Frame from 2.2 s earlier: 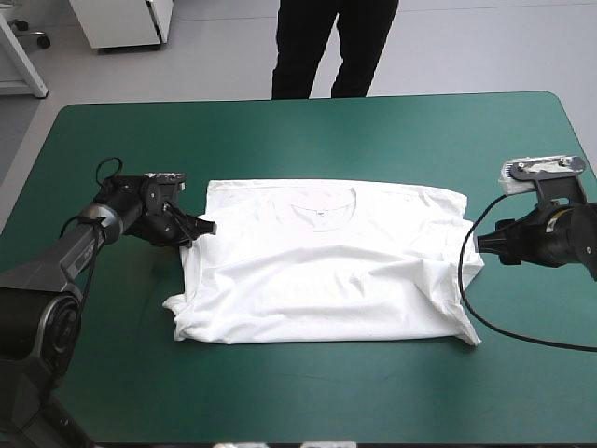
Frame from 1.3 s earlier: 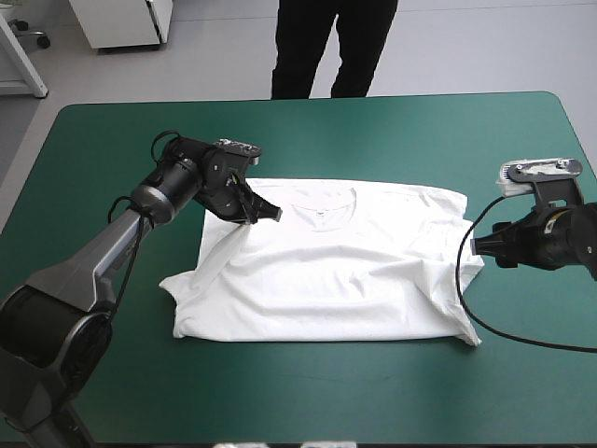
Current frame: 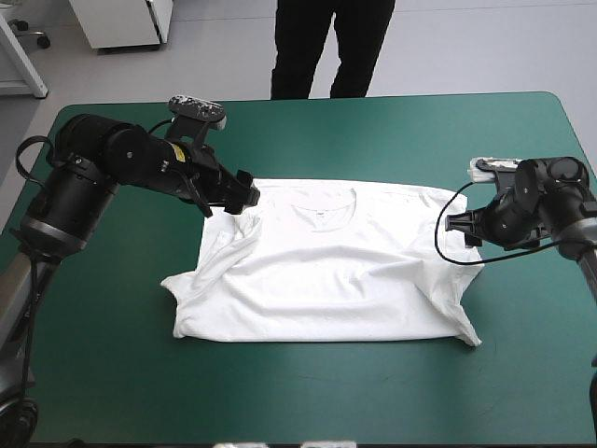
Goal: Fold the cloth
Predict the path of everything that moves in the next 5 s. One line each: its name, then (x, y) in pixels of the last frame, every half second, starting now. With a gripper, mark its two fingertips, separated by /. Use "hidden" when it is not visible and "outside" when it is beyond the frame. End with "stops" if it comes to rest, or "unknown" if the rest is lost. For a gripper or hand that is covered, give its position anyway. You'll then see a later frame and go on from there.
left gripper: (230, 212)/(253, 203) (229, 212)/(252, 203) (229, 212)/(251, 203) (229, 212)/(251, 203) (224, 212)/(246, 202) (212, 211)/(234, 200) (201, 211)/(222, 198) (189, 272)/(210, 252) (178, 335)/(198, 306) (188, 332)/(207, 315) (197, 327)/(203, 324)
right gripper: (468, 245)/(468, 218) (466, 257)/(482, 252) (469, 265)/(486, 271) (463, 254)/(467, 255) (447, 237)/(448, 232) (444, 231)/(439, 216) (441, 225)/(430, 199) (474, 253)/(463, 222) (507, 282)/(497, 246) (496, 302)/(487, 268) (471, 335)/(465, 304)

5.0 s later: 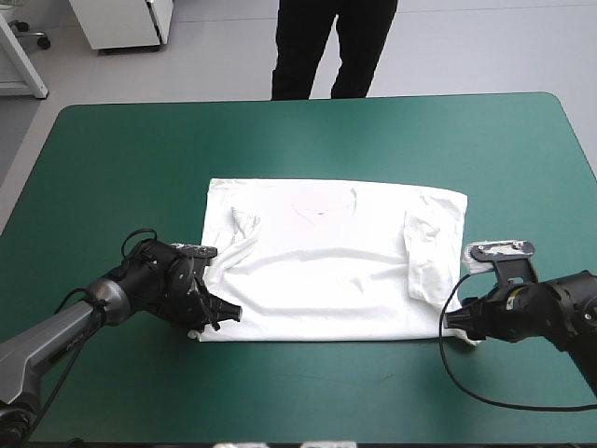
white T-shirt: (329, 261) (329, 261) (330, 262) (334, 264) (338, 266) (339, 248) (342, 229) stops
left gripper: (198, 327)/(202, 325) (198, 327)/(202, 325) (197, 325)/(202, 323) (194, 318)/(198, 316) (190, 312)/(194, 310) (188, 268)/(191, 267) (210, 232)/(213, 231) (221, 206)/(225, 205) (224, 207)/(230, 206) (200, 200)/(225, 193) (224, 219)/(242, 209)
right gripper: (470, 337)/(464, 305) (457, 335)/(454, 306) (450, 331)/(451, 310) (458, 328)/(458, 314) (465, 324)/(466, 317) (468, 290)/(468, 285) (462, 249)/(463, 244) (446, 218)/(448, 215) (441, 219)/(442, 213) (462, 216)/(460, 185) (494, 223)/(493, 190)

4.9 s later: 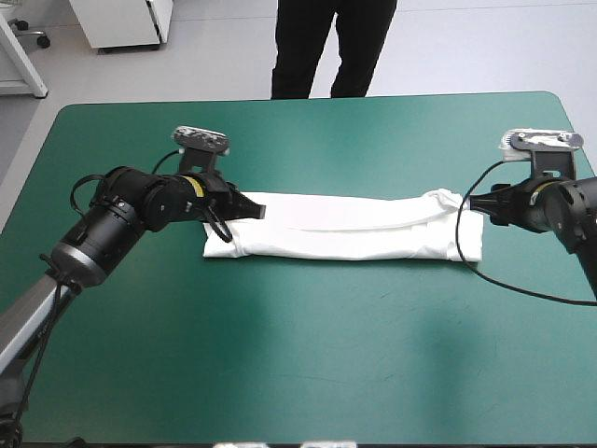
white T-shirt: (343, 227) (343, 227) (343, 227) (343, 227) (343, 227) (343, 227) (340, 226) (340, 221) (341, 216) (339, 213) (317, 214)
left gripper: (219, 219)/(238, 208) (269, 221)/(280, 215) (318, 222)/(322, 221) (326, 232)/(330, 231) (326, 232)/(330, 231) (326, 232)/(330, 231) (327, 233)/(330, 232) (327, 235)/(331, 234) (328, 237)/(332, 236) (313, 212)/(317, 211) (276, 177)/(279, 175)
right gripper: (493, 223)/(493, 189) (500, 218)/(492, 195) (506, 213)/(491, 200) (486, 220)/(473, 209) (480, 243)/(461, 230) (471, 242)/(454, 229) (453, 235)/(450, 231) (451, 210)/(449, 205) (449, 189)/(447, 184) (443, 177)/(441, 173) (379, 179)/(377, 175)

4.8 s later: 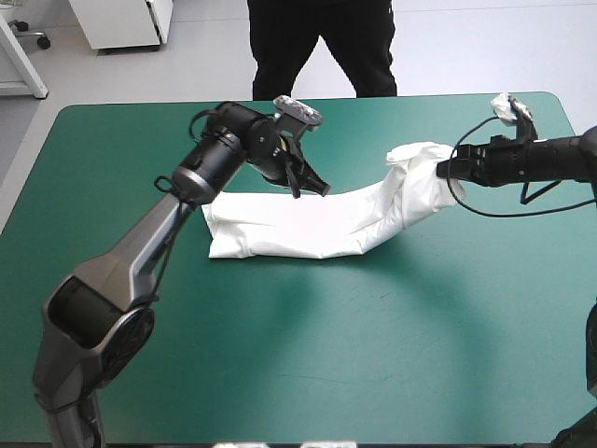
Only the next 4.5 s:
white T-shirt: (338, 212) (294, 217) (278, 224) (277, 225) (277, 225) (277, 225) (277, 225) (270, 225) (287, 224) (416, 233)
left gripper: (299, 189)/(303, 187) (249, 164)/(252, 162) (240, 160)/(243, 158) (233, 161)/(237, 159) stops
right gripper: (438, 174)/(437, 169) (312, 186)/(310, 181) (248, 199)/(245, 193) (296, 181)/(288, 175) (360, 198)/(349, 192) (380, 220)/(367, 213) (356, 231)/(339, 222) (324, 228)/(320, 222) (352, 229)/(349, 224) (483, 248)/(481, 244)

